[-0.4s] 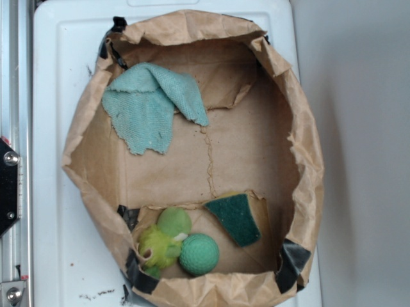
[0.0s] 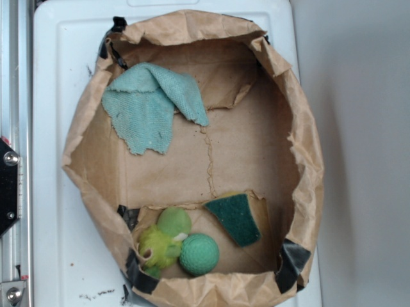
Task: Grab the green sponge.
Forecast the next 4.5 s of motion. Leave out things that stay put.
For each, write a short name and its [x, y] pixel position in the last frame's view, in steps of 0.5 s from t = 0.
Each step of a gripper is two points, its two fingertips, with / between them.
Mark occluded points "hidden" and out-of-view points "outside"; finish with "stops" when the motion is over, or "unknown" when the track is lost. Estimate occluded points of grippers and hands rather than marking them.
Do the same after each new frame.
green and yellow sponge: [235, 217] [235, 217] [235, 217] [235, 218] [234, 218] [233, 219] [233, 217] [232, 213] [192, 186] [143, 152]
black robot gripper: outside outside outside [210, 202]/[211, 136] [221, 219]/[225, 160] [231, 236]/[239, 184] [233, 235]/[241, 192] [232, 228]/[240, 196] [189, 204]/[199, 168] [136, 175]/[147, 132]

